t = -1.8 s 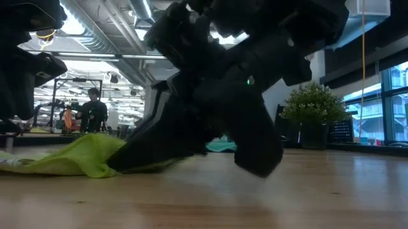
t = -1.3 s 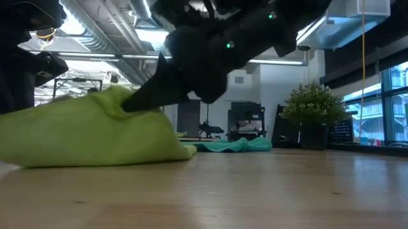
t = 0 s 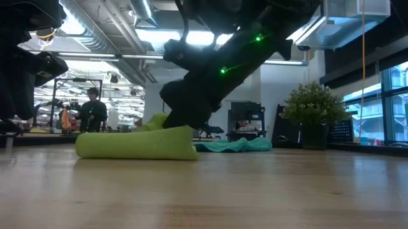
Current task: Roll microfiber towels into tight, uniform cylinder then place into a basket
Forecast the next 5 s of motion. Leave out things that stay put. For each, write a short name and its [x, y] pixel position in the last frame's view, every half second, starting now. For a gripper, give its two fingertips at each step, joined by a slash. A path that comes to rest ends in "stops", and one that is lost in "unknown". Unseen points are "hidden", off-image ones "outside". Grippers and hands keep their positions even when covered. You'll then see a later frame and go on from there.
lime green microfiber towel: [139, 142] [144, 144] [146, 145] [146, 146] [145, 147] [145, 148] [145, 148] [147, 149] [152, 149] [154, 149] [149, 145]
robot's left gripper: [27, 118]/[10, 116] [27, 118]/[11, 116] [32, 117]/[16, 115] [32, 117]/[17, 115] [33, 117]/[18, 115] [33, 117]/[18, 115] [49, 113]/[37, 112] [49, 113]/[37, 112] [50, 111]/[37, 110] [58, 107]/[47, 106] [90, 112]/[82, 113]
robot's right gripper: [167, 127]/[167, 127] [172, 133]/[172, 133] [169, 138]/[170, 138] [167, 140]/[172, 136] [169, 139]/[175, 133] [166, 108]/[173, 103] [175, 139]/[177, 132] [164, 127]/[164, 120] [180, 155]/[179, 146] [182, 160]/[182, 153] [181, 159]/[181, 158]

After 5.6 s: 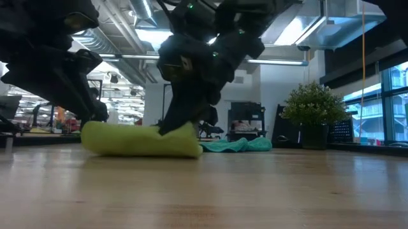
lime green microfiber towel: [142, 140] [143, 137] [154, 135] [158, 139] [163, 142] [164, 142] [164, 141] [163, 143] [160, 145] [158, 147] [157, 146]
robot's left gripper: [94, 112]/[86, 114] [107, 113]/[102, 116] [110, 113]/[104, 116] [128, 116]/[126, 119] [131, 141]/[130, 145] [130, 147]/[129, 152] [127, 150]/[125, 155] [125, 152]/[123, 156] [125, 152]/[123, 156] [124, 145]/[121, 149] [138, 115]/[135, 118]
robot's right gripper: [163, 135]/[163, 135] [165, 126]/[165, 127] [174, 125]/[174, 125] [179, 130]/[179, 130] [179, 130]/[179, 130] [176, 126]/[179, 131] [172, 93]/[176, 107] [177, 104]/[179, 115] [188, 132]/[192, 135] [193, 150]/[196, 151] [192, 150]/[196, 151]

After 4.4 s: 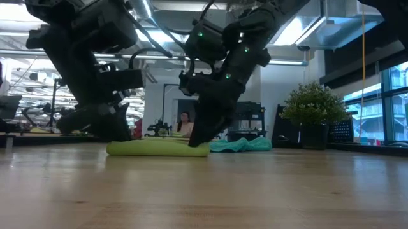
lime green microfiber towel: [158, 147] [156, 146] [159, 146] [159, 146] [160, 146] [156, 146] [152, 145] [154, 141] [160, 137] [157, 135] [148, 135]
robot's left gripper: [125, 149]/[123, 153] [132, 114]/[129, 117] [134, 151]/[131, 155] [131, 154]/[128, 158] [130, 155]/[126, 159] [129, 155]/[126, 159] [124, 156]/[120, 161] [96, 138]/[88, 140] [99, 128]/[92, 131] [128, 119]/[124, 122] [118, 122]/[112, 124]
robot's right gripper: [193, 148]/[196, 149] [193, 150]/[196, 151] [192, 149]/[195, 150] [187, 132]/[188, 132] [193, 149]/[193, 144] [192, 158]/[193, 154] [192, 154]/[192, 154] [187, 128]/[187, 129] [187, 121]/[187, 122] [187, 116]/[187, 116] [175, 113]/[175, 113]

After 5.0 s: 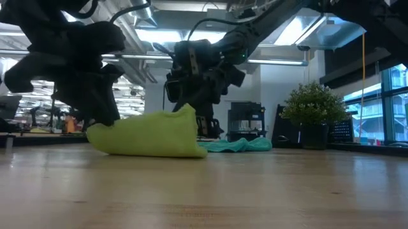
lime green microfiber towel: [148, 135] [147, 134] [150, 135] [133, 135] [138, 141] [144, 147] stops
robot's left gripper: [118, 122]/[112, 124] [123, 118]/[118, 121] [123, 129]/[121, 131] [117, 118]/[117, 118] [123, 138]/[123, 138] [125, 149]/[125, 149] [124, 152]/[124, 152] [121, 153]/[121, 153] [117, 154]/[117, 154] stops
robot's right gripper: [175, 113]/[175, 113] [171, 111]/[172, 112] [168, 111]/[169, 111] [171, 125]/[171, 125] [181, 137]/[181, 138] [177, 135]/[180, 142] [181, 114]/[184, 125] [183, 122]/[183, 127] [199, 111]/[198, 116] [250, 147]/[249, 148] [256, 109]/[255, 111]

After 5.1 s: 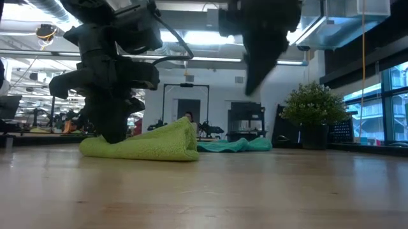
lime green microfiber towel: [143, 144] [138, 144] [136, 144] [135, 144] [134, 143] [131, 144] stops
robot's left gripper: [115, 155]/[115, 155] [110, 155]/[110, 155] [108, 155]/[108, 155] [109, 154]/[109, 154] [112, 153]/[112, 153] [113, 153]/[113, 153] [116, 147]/[113, 147] [125, 132]/[122, 132] [121, 132]/[117, 133] [130, 119]/[122, 120] [131, 112]/[118, 112]
robot's right gripper: [249, 93]/[249, 96] [186, 85]/[186, 89] [188, 125]/[190, 124] [184, 143]/[184, 144] [174, 143]/[175, 145] [149, 166]/[151, 167] [151, 170]/[154, 171] stops

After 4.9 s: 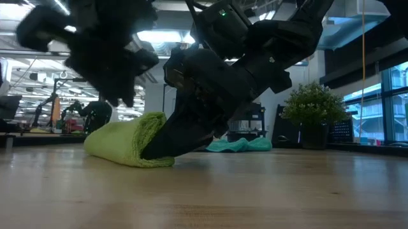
robot's left gripper: [131, 107]/[119, 107] [138, 136]/[126, 138] [136, 154]/[124, 157] [137, 154]/[125, 157] [138, 154]/[126, 157] [139, 152]/[127, 156] [142, 128]/[132, 130] [128, 109]/[120, 111] [116, 112]/[109, 115] [99, 138]/[95, 141] [96, 140]/[88, 142]
robot's right gripper: [153, 170]/[155, 172] [153, 170]/[155, 172] [166, 159]/[167, 162] [162, 107]/[164, 112] [151, 115]/[154, 117] [160, 134]/[161, 135] [175, 151]/[175, 151] [176, 144]/[176, 145] [180, 109]/[181, 111] [156, 125]/[156, 129] [158, 151]/[160, 150]

